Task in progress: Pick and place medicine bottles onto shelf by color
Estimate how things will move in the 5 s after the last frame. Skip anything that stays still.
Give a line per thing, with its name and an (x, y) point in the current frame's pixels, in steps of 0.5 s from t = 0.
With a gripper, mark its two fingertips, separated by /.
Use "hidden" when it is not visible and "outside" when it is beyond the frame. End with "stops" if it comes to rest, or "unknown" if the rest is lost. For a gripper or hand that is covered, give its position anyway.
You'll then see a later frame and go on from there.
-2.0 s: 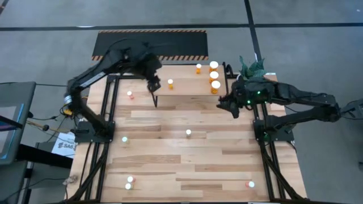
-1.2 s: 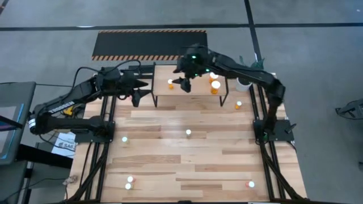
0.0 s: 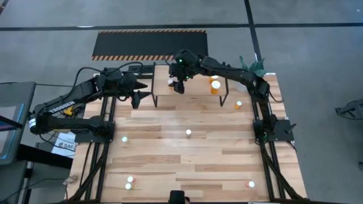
small orange medicine bottle: (171, 84) (171, 84) (171, 84) (181, 79) (196, 74) (198, 76) stops
robot's right gripper: (169, 86)/(170, 77) (170, 85)/(171, 80) (170, 85)/(170, 80) (179, 79)/(180, 75) (197, 73)/(198, 69) (196, 78)/(197, 74) (198, 77)/(199, 73) (196, 79)/(198, 75) (198, 79)/(199, 74) (197, 78)/(200, 70) (212, 93)/(213, 86)

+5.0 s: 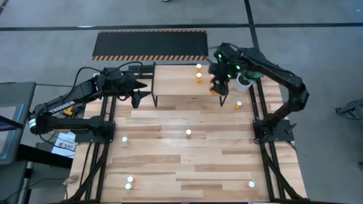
small orange medicine bottle: (238, 105) hidden hidden hidden hidden hidden hidden hidden (205, 105) hidden hidden
robot's right gripper: (210, 91)/(211, 83) (226, 109)/(231, 104) (237, 104)/(245, 101) (235, 102)/(243, 100) (235, 108)/(243, 105) (233, 106)/(241, 103) (235, 105)/(239, 104) (230, 109)/(233, 106) (203, 101)/(206, 97) (198, 90)/(200, 86) (198, 88)/(200, 84)

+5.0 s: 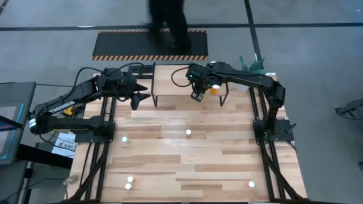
robot's left gripper: (148, 89)/(150, 95) (148, 89)/(150, 95) (148, 89)/(150, 95) (148, 89)/(150, 95) (148, 89)/(150, 95) (144, 99)/(146, 104) (126, 124)/(128, 131) (124, 138)/(124, 145) (125, 134)/(126, 141) (126, 136)/(127, 143) (127, 137)/(127, 142)
robot's right gripper: (198, 88)/(200, 84) (197, 88)/(200, 84) (197, 89)/(200, 84) (197, 90)/(200, 83) (198, 88)/(202, 81) (203, 85)/(207, 77) (229, 101)/(231, 91) (236, 106)/(238, 98) (230, 108)/(232, 99) stops

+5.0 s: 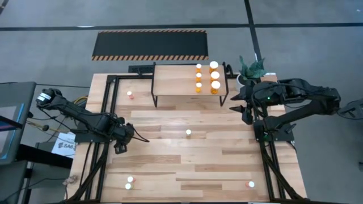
robot's left gripper: (127, 137)/(127, 142) (126, 137)/(126, 141) (127, 138)/(127, 142) (146, 122)/(147, 126) (170, 86)/(172, 90) (172, 84)/(173, 87) (172, 85)/(174, 88) (173, 80)/(176, 87) (159, 71)/(163, 79) (146, 77)/(150, 85) (142, 79)/(146, 87)
robot's right gripper: (229, 109)/(231, 100) (229, 109)/(231, 100) (229, 109)/(230, 99) (226, 104)/(227, 94) (224, 101)/(226, 92) (223, 98)/(226, 90) (219, 99)/(222, 91) (219, 99)/(222, 90) (196, 92)/(198, 83) (176, 87)/(179, 77) (170, 91)/(174, 82)

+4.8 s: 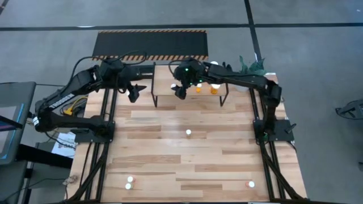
small pale green medicine bottle: (174, 88) (174, 88) (174, 88) (175, 79) (181, 67) (183, 66) (182, 68) stops
robot's right gripper: (171, 89)/(175, 79) (170, 91)/(173, 82) (171, 89)/(173, 84) (172, 82)/(174, 78) (181, 64)/(183, 60) (179, 63)/(182, 59) (179, 66)/(182, 63) stops

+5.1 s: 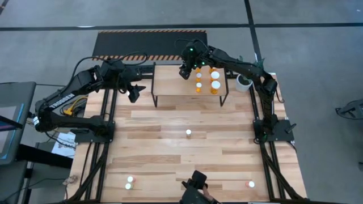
robot's left gripper: (141, 80)/(145, 87) (141, 81)/(145, 88) (138, 85)/(142, 92) (138, 99)/(139, 106) (118, 141)/(124, 145) (118, 180)/(126, 184) (123, 185)/(131, 188) (126, 185)/(134, 188) (126, 186)/(132, 189) stops
robot's right gripper: (179, 68)/(183, 62) (179, 63)/(183, 56) (196, 107)/(195, 100) (203, 136)/(202, 130) (203, 132)/(201, 125) (200, 130)/(198, 123) stops

